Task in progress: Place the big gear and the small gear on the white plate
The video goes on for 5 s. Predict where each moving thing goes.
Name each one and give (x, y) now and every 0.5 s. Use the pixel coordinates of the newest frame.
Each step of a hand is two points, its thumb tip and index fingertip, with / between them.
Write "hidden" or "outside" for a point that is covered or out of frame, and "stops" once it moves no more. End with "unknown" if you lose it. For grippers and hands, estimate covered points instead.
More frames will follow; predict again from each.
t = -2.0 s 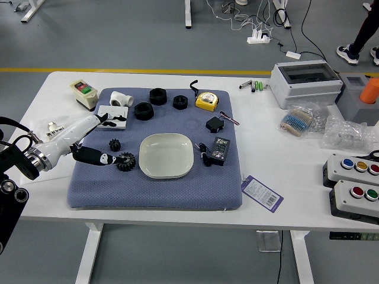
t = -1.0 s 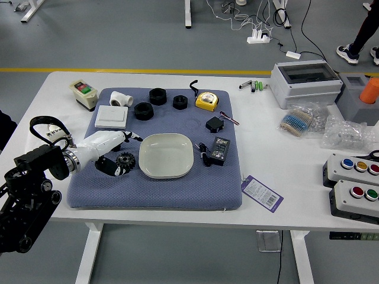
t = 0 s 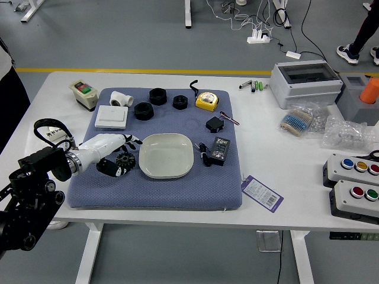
big black gear: (126, 162) (126, 162) (126, 162) (126, 162) (126, 162) (126, 163) (127, 161) (133, 150) (167, 152) (173, 162) (174, 164)
white and black robot hand: (129, 169)/(135, 149) (129, 168)/(135, 149) (129, 169)/(135, 151) (128, 173)/(135, 149) (127, 173)/(134, 150) (129, 173)/(133, 155) (130, 170)/(133, 153) (134, 159)/(138, 141) (168, 162)/(173, 144) (169, 167)/(176, 142) (166, 155)/(163, 119)

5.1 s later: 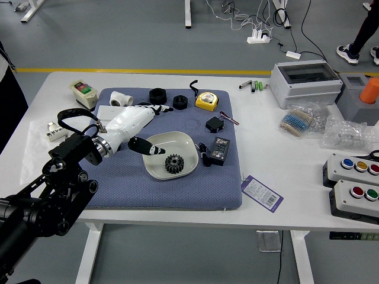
small black gear: (115, 145) (115, 145) (115, 145) (115, 145) (115, 145) (114, 145) (114, 146) (130, 140) (154, 140) (165, 147) (167, 151)
white and black robot hand: (165, 151)/(159, 114) (129, 154)/(130, 128) (124, 155)/(124, 130) (121, 154)/(120, 131) (121, 153)/(119, 136) (117, 152)/(116, 139) (117, 151)/(115, 140) (131, 148)/(132, 134) (154, 148)/(157, 135) (165, 153)/(163, 134) (163, 150)/(152, 122)

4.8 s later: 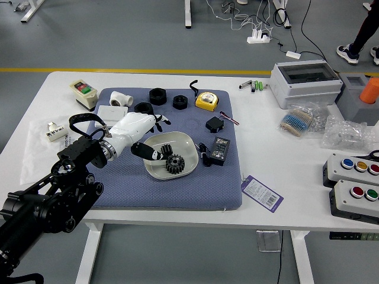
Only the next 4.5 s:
white and black robot hand: (167, 157)/(161, 131) (158, 140)/(139, 108) (126, 123)/(118, 109) (105, 122)/(99, 107) (99, 126)/(94, 115) (96, 131)/(92, 122) (93, 130)/(89, 120) (94, 130)/(90, 120) (101, 131)/(97, 122) (105, 132)/(101, 123)

